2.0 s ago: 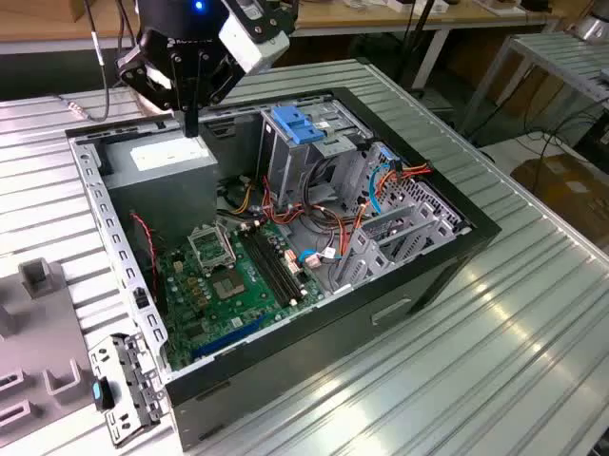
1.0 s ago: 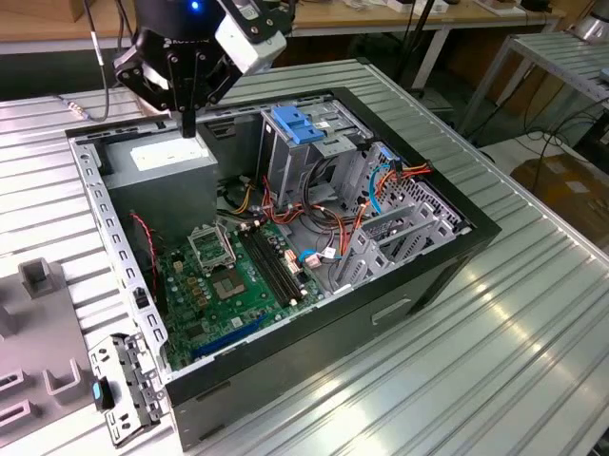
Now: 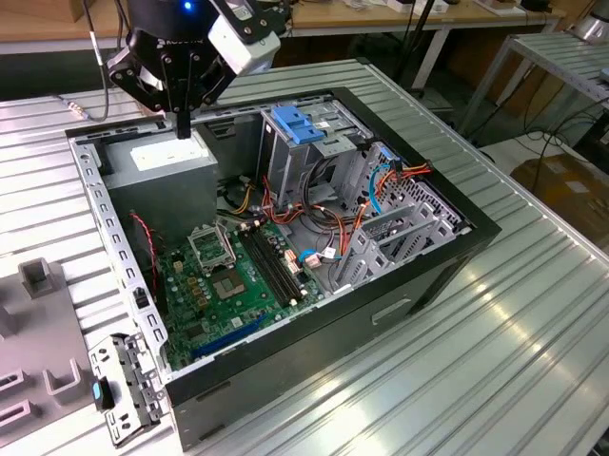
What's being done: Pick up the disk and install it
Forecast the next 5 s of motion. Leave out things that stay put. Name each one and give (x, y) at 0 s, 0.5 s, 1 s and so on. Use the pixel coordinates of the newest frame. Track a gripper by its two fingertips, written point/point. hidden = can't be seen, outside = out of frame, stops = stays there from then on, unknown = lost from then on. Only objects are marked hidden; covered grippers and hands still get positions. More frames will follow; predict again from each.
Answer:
gripper: (187, 137)/(186, 137) (184, 137)/(184, 137) (182, 138)/(181, 138) (179, 139)/(179, 139) (177, 139)/(176, 139) (174, 140)/(174, 140) (172, 141)/(171, 141) (170, 141)/(169, 141) (167, 142)/(167, 142) (164, 143)/(164, 143) (162, 143)/(161, 143)

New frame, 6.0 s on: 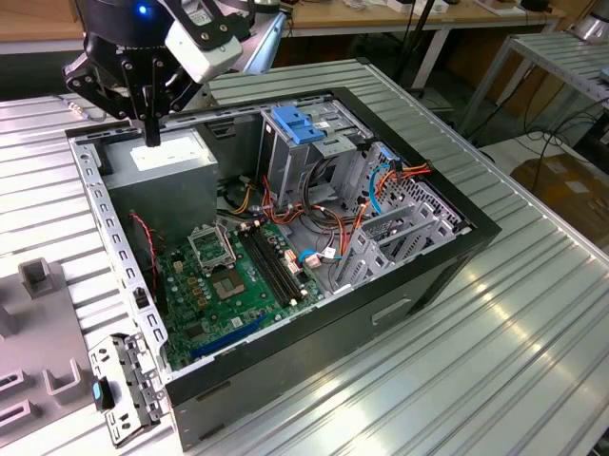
gripper: (156, 145)/(155, 145) (153, 146)/(152, 146) (149, 146)/(149, 147) (147, 147)/(146, 147) (144, 148)/(143, 148) (142, 149)/(141, 149) (140, 149)/(140, 149) (139, 149)/(138, 150) (137, 150)/(136, 150) (134, 151)/(133, 151) (130, 152)/(130, 152)

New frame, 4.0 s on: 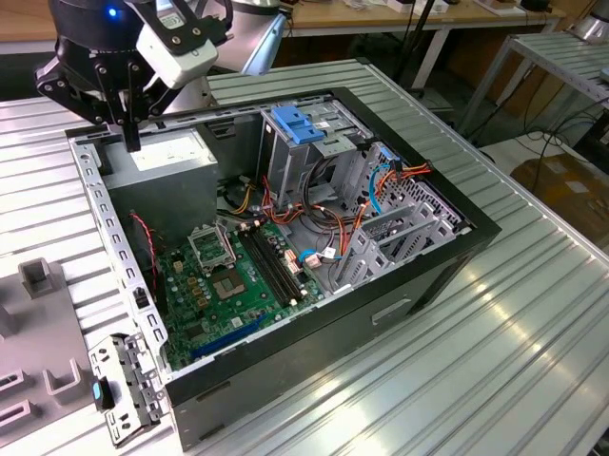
gripper: (137, 150)/(136, 150) (134, 151)/(133, 151) (130, 152)/(130, 152) (127, 153)/(126, 153) (123, 154)/(123, 154) (119, 155)/(118, 155) (114, 156)/(114, 156) (108, 158)/(108, 158) (104, 159)/(104, 159) (99, 161)/(99, 161) (95, 162)/(94, 162)

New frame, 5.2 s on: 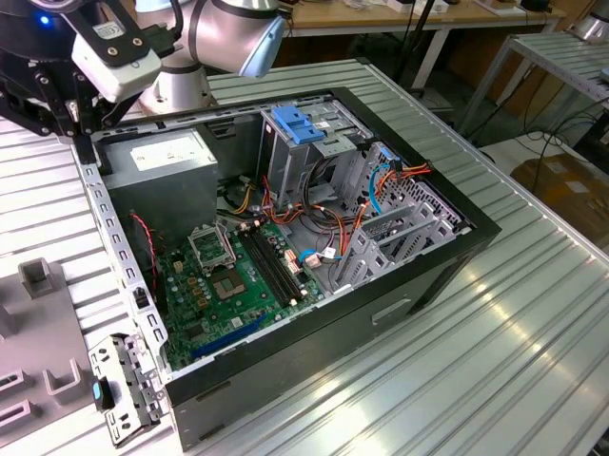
gripper: (93, 162)/(92, 163) (88, 164)/(87, 164) (83, 165)/(83, 165) (78, 167)/(77, 167) (73, 168)/(73, 168) (69, 169)/(68, 169) (65, 170)/(64, 171) (60, 172)/(60, 172) (55, 173)/(55, 173) (42, 175)/(41, 175) (22, 174)/(21, 174)

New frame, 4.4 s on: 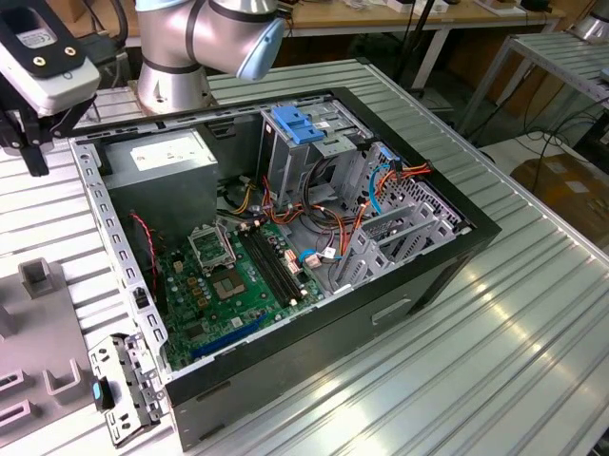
gripper: (45, 175)/(44, 175) (28, 175)/(27, 175) outside outside outside outside outside outside outside outside outside

